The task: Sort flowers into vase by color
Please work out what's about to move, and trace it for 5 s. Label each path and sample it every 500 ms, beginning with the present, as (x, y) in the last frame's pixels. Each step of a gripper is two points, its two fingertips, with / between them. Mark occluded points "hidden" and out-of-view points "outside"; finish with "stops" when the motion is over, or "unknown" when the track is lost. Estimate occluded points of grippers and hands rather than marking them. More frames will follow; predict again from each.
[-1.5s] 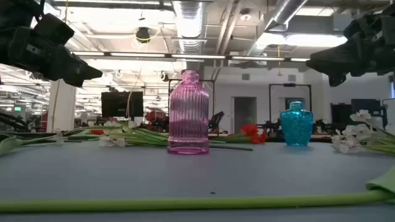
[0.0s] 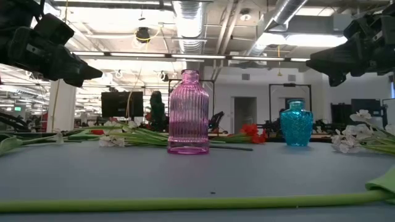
white small-blossom flower bunch: (369, 136) (369, 136) (369, 136) (369, 136) (369, 136) (369, 136) (369, 136) (369, 136) (369, 136) (365, 137) (316, 107)
robot's left gripper: (100, 75)/(100, 75) (100, 75)/(100, 75) (100, 74)/(100, 74) (102, 55)/(102, 55) (108, 32)/(108, 32) (117, 47)/(117, 47) (116, 53)/(116, 53) (116, 53)/(116, 53) (114, 54)/(114, 54) stops
robot's right gripper: (309, 62)/(305, 68) (309, 62)/(305, 68) (309, 62)/(305, 68) (310, 40)/(305, 47) (302, 20)/(299, 29) (326, 39)/(328, 51) outside outside outside outside (348, 129)/(350, 130)

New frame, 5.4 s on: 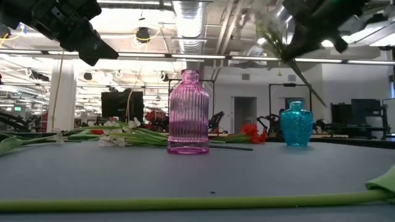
white small-blossom flower bunch: (278, 47) (270, 25) (286, 38) (287, 48) (288, 60) (289, 81) (294, 84) stops
robot's left gripper: (117, 56)/(117, 56) (118, 54)/(118, 54) (117, 55)/(117, 55) (117, 56)/(117, 56) (117, 56)/(117, 56) (117, 55)/(117, 55) (122, 53)/(122, 53) (147, 65)/(147, 64) (161, 110)/(159, 112) (171, 133)/(168, 135) (164, 140)/(161, 141)
robot's right gripper: (281, 56)/(282, 56) (271, 35)/(272, 36) (284, 52)/(285, 53) (286, 57)/(287, 57) (288, 72)/(292, 73) (298, 79)/(308, 82) (311, 61)/(318, 74) (324, 51)/(327, 69) (319, 72)/(318, 86) (323, 108)/(320, 115) (330, 99)/(321, 109)

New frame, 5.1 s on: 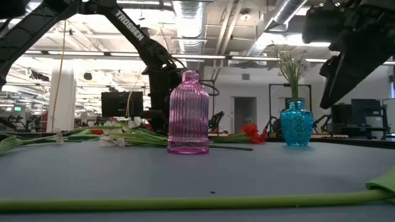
white tulip: (154, 133) (153, 115) (168, 48) (169, 27) (185, 26) (192, 34) (195, 32) (228, 36) (283, 30) (299, 38) (294, 41)
robot's left gripper: (161, 141)/(160, 142) (168, 112)/(168, 112) (183, 40)/(183, 40) (189, 25)/(189, 24) (208, 37)/(208, 36) (210, 41)/(210, 40) (209, 40)/(210, 35) (192, 28)/(193, 20) (175, 8)/(174, 2) outside (164, 12)/(164, 7)
robot's right gripper: (328, 98)/(320, 108) (308, 65)/(301, 85) (255, 30)/(244, 32) (228, 24)/(226, 3) (224, 34)/(221, 12) (219, 49)/(216, 35) (215, 45)/(215, 44) (228, 39)/(227, 39) (279, 29)/(279, 29) (289, 31)/(290, 31) (286, 33)/(286, 33)

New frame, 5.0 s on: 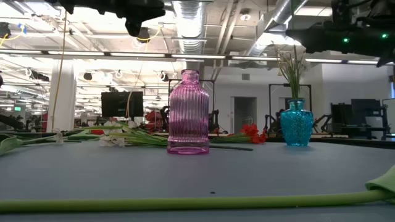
white tulip: (294, 41) (288, 41) (281, 43) (285, 54) (287, 70) (278, 74) stops
robot's left gripper: (164, 12)/(164, 7) (164, 13)/(162, 7) (162, 16)/(161, 11) (162, 17)/(161, 11) (160, 14)/(158, 8) (157, 23)/(155, 17) (143, 45)/(141, 39) (127, 60)/(125, 55) (135, 72)/(132, 68) (136, 67)/(133, 63) (138, 65)/(135, 61)
robot's right gripper: (286, 33)/(286, 33) (281, 41)/(281, 41) (276, 56)/(277, 56) (278, 65)/(280, 65) (279, 79)/(282, 79) (278, 86)/(286, 84) (278, 69)/(284, 69) (287, 26)/(283, 39) (267, 75)/(264, 79) (228, 132)/(229, 131) (225, 157)/(227, 156)

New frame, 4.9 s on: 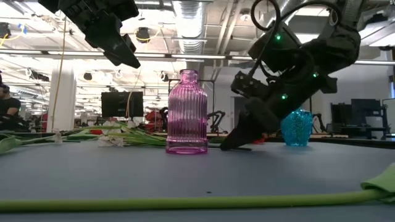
white small-blossom flower bunch: (156, 138) (175, 136) (175, 135) (175, 134) (175, 134) (176, 135) (177, 135) (179, 118) (181, 74) (175, 22) (189, 15)
robot's left gripper: (138, 65)/(135, 61) (145, 55)/(142, 51) (148, 18)/(145, 12) (153, 3)/outside (156, 1)/outside (142, 90)/(141, 89) (131, 138)/(129, 140) (128, 144)/(127, 145) (147, 100)/(147, 100) (173, 9)/(173, 9) (194, 5)/(194, 4)
robot's right gripper: (222, 155)/(224, 154) (240, 139)/(240, 139) (233, 67)/(233, 67) (205, 14)/(206, 14) (193, 28)/(193, 28) (210, 32)/(211, 33) (212, 31)/(213, 33) (213, 38)/(216, 41) (220, 32)/(221, 36) (207, 16)/(210, 24) outside/(206, 1)

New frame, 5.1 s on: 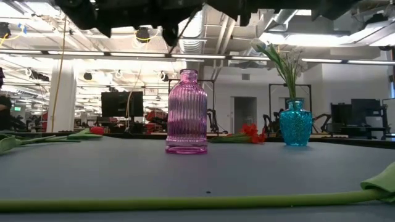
white small-blossom flower bunch: (193, 16) (224, 18) (256, 20) (286, 23) (311, 29) (311, 36) (304, 48) (296, 67) (294, 77) stops
robot's left gripper: (202, 4)/(201, 3) (213, 6)/(213, 6) (201, 13)/(198, 5) (169, 6)/outside (168, 15)/(166, 7) (169, 8)/outside (169, 8)/(167, 1) (169, 11)/(166, 3) (168, 12)/(166, 5) (166, 22)/(163, 14) (163, 67)/(159, 61)
robot's right gripper: outside/(206, 1) outside outside (281, 41)/(282, 41) (305, 40)/(306, 40) (299, 53)/(299, 53) (294, 65)/(294, 65) (287, 76)/(291, 76) (291, 70)/(301, 73) (315, 55)/(321, 64) (327, 34)/(326, 54)

